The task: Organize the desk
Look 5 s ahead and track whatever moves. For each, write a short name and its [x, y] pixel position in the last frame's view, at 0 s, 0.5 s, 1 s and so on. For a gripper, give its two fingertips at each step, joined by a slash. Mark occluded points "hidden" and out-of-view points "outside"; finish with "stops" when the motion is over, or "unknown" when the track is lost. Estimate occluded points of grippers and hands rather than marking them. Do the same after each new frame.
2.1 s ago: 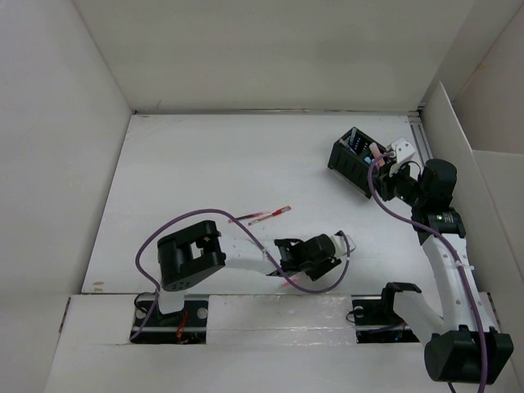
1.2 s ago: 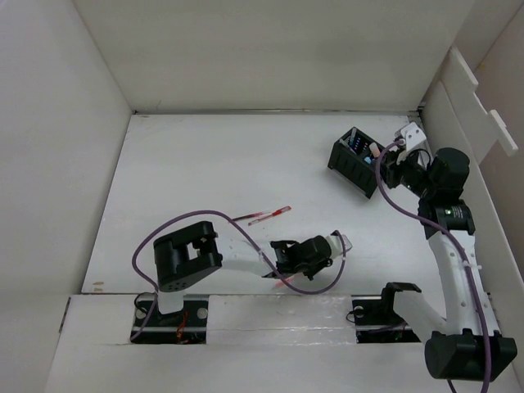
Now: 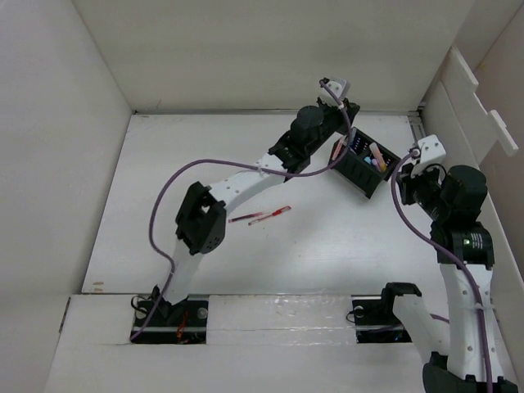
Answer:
light pink pen: [342, 141] [349, 136] [355, 131] [357, 137] [357, 144] stops
robot's left gripper: [356, 105]/[356, 105] [364, 104]/[364, 104] [361, 86]/[361, 86] [358, 106]/[358, 106] [349, 100]/[373, 109] [311, 22]/[332, 27] [219, 116]/[243, 114] [160, 166]/[181, 159] [159, 181]/[181, 173] stops
robot's right gripper: [395, 172]/[396, 172] [388, 191]/[391, 190] [376, 198]/[378, 197] [379, 191]/[381, 190] [382, 194]/[384, 193] [362, 204]/[362, 204] [257, 208]/[258, 203] [228, 207]/[227, 195] [230, 224]/[228, 213] [232, 226]/[230, 216] [235, 215]/[235, 214]

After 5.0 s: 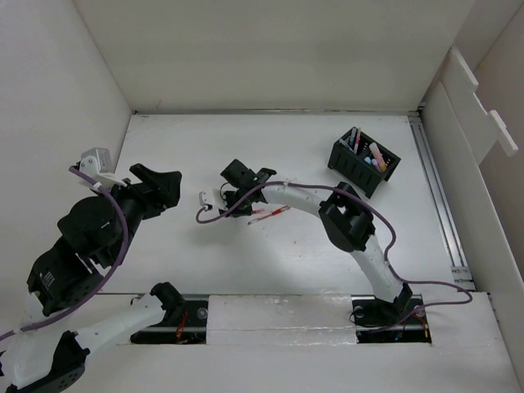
dark red pen: [250, 212] [253, 184] [345, 92] [353, 117] [357, 132] [359, 139] [360, 142] [360, 142] [360, 142] [360, 142] hidden
clear pen with red grip: [269, 215] [269, 215] [269, 215] [269, 215] [269, 215] [269, 215] [269, 215] [269, 215] [269, 214] [282, 187] [310, 132]
robot's left gripper: [158, 178]/[180, 171] [166, 173]/[189, 166] [172, 168]/[196, 161] [182, 166]/[207, 160] [185, 168]/[209, 162] [184, 161]/[209, 156] [187, 146]/[212, 143] [176, 148]/[201, 146] [175, 149]/[200, 145] [176, 148]/[202, 145] [185, 149]/[210, 147]
robot's right gripper: [235, 215]/[234, 214] [236, 190]/[236, 188] [330, 83]/[331, 82] [352, 102]/[353, 101] [352, 118]/[359, 114] [326, 122]/[326, 122] [260, 216]/[258, 200] [253, 225]/[250, 216] [256, 224]/[253, 216] [253, 214]/[253, 214] [275, 154]/[275, 154]

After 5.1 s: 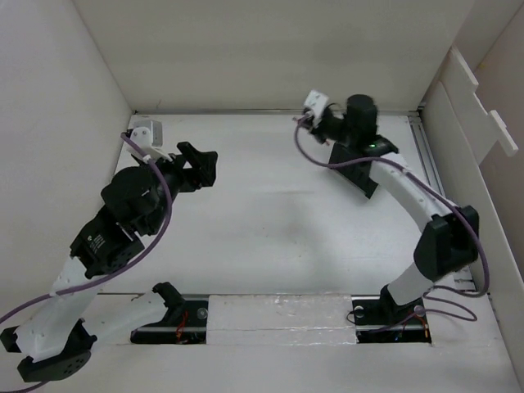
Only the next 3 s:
clear pen with red grip: [314, 124] [346, 121] [354, 139] [356, 143] stops
robot's left gripper: [192, 154]/[217, 151] [208, 161]/[232, 160] [210, 162]/[234, 160] [212, 163]/[235, 161] [204, 165]/[227, 161] [203, 180]/[225, 176] [207, 183]/[227, 178]
robot's right gripper: [297, 122]/[297, 122] [344, 102]/[344, 102] [351, 125]/[354, 123] [351, 111]/[373, 98] [295, 190]/[312, 159] [301, 229]/[318, 203] [302, 247]/[316, 221]

